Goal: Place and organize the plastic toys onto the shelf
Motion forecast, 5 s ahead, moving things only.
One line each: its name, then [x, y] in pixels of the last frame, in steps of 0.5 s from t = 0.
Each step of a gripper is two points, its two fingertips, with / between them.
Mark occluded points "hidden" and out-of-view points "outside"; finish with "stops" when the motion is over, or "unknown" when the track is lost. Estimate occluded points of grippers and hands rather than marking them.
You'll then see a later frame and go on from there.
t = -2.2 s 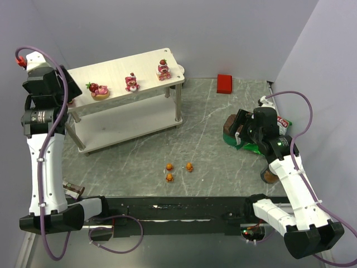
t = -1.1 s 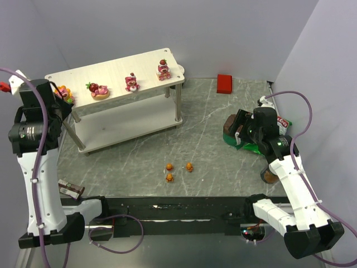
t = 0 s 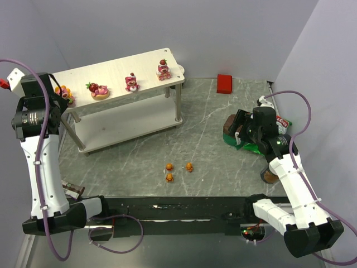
robot's left gripper: [59, 104]/[59, 104] [59, 105]/[59, 105] [63, 105]/[63, 105] [64, 105]/[64, 105] [59, 104]/[59, 104] [54, 113]/[54, 113] [83, 98]/[96, 93] [117, 111]/[132, 115] [121, 107]/[137, 109] [120, 109]/[137, 111] [119, 111]/[137, 113]
robot's right gripper: [230, 129]/[247, 134] [230, 129]/[247, 134] [229, 129]/[247, 135] [230, 129]/[247, 135] [230, 129]/[247, 135] [228, 129]/[246, 135] [212, 134]/[230, 136] [188, 162]/[203, 155] [183, 173]/[199, 168] [181, 172]/[193, 170] [182, 170]/[193, 169]

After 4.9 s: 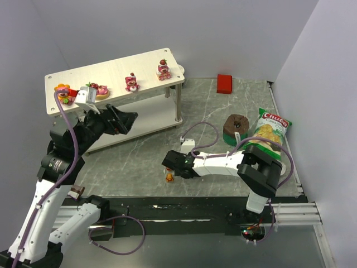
robot's left gripper: [119, 111]/[136, 113] [120, 111]/[138, 112] [120, 110]/[138, 112] [120, 110]/[138, 112] [114, 110]/[133, 112] [110, 106]/[129, 108] [112, 106]/[131, 108] [113, 106]/[132, 109] [112, 107]/[132, 111] stops
robot's right gripper: [182, 170]/[193, 170] [183, 168]/[191, 168] [181, 166]/[194, 165] [183, 165]/[189, 164] [179, 154]/[185, 153] [165, 129]/[172, 128] [159, 124]/[165, 122] [155, 121]/[161, 119] [155, 121]/[162, 119] [151, 121]/[166, 119] [157, 128]/[173, 123]

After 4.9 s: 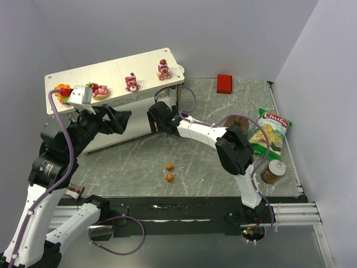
robot's left gripper: [110, 107]/[130, 111] [110, 108]/[130, 112] [111, 109]/[131, 113] [117, 111]/[137, 114] [117, 115]/[136, 118] [116, 116]/[135, 119] [116, 116]/[135, 119] [114, 116]/[134, 118] [109, 113]/[129, 115] [107, 110]/[128, 112] [109, 109]/[130, 112]
robot's right gripper: [156, 127]/[172, 123] [162, 138]/[173, 134] [162, 167]/[177, 159] [163, 172]/[177, 166] [162, 185]/[174, 180] [162, 183]/[175, 179] [167, 180]/[173, 178] [159, 176]/[165, 173] [138, 153]/[144, 150] [135, 134]/[141, 132] [134, 134]/[140, 131]

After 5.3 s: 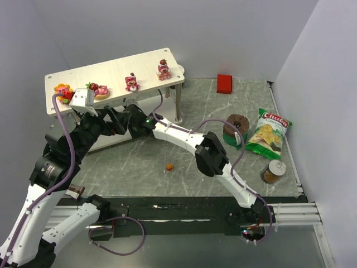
robot's right gripper: [134, 134]/[140, 131] [136, 134]/[141, 132] [135, 133]/[142, 130] [133, 133]/[143, 129] [133, 133]/[146, 129] [136, 134]/[147, 129] [138, 133]/[147, 129] [137, 131]/[145, 127] [136, 131]/[141, 128] [133, 132]/[137, 128] [131, 134]/[134, 129]

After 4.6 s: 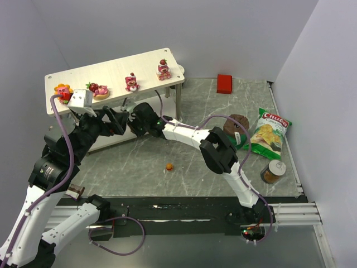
small orange bear toy: [169, 166] [169, 166] [169, 166] [169, 166] [169, 166] [169, 166] [169, 166] [169, 167] [165, 169] [161, 171] hidden
robot's left gripper: [107, 110]/[128, 112] [107, 110]/[129, 112] [107, 110]/[129, 112] [107, 110]/[129, 112] [113, 111]/[134, 114] [136, 135]/[152, 136] [145, 148]/[158, 146] [145, 152]/[157, 148] [143, 158]/[156, 153] [140, 166]/[153, 160] [137, 172]/[150, 165]
robot's right gripper: [132, 132]/[135, 129] [130, 135]/[135, 126] [134, 138]/[142, 127] [146, 149]/[154, 141] [155, 155]/[166, 145] [176, 160]/[182, 157] [180, 161]/[183, 160] [174, 162]/[176, 162] [169, 169]/[170, 169] [163, 179]/[164, 179] [158, 181]/[162, 180]

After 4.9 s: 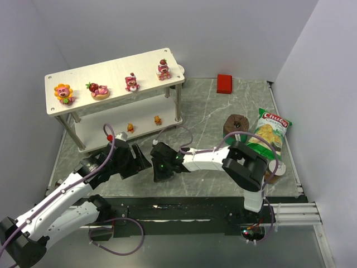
robot's left gripper: [137, 172]/[150, 165] [136, 173]/[150, 166] [137, 174]/[151, 166] [155, 181]/[170, 172] [152, 177]/[164, 170] [153, 172]/[162, 166] [154, 171]/[159, 168] [152, 166]/[155, 165] [131, 157]/[135, 155] [115, 151]/[119, 149] [107, 144]/[111, 143]
robot's right gripper: [155, 180]/[157, 180] [163, 179]/[174, 172] [180, 161]/[192, 159] [199, 158]/[212, 159] [202, 161]/[215, 161] stops

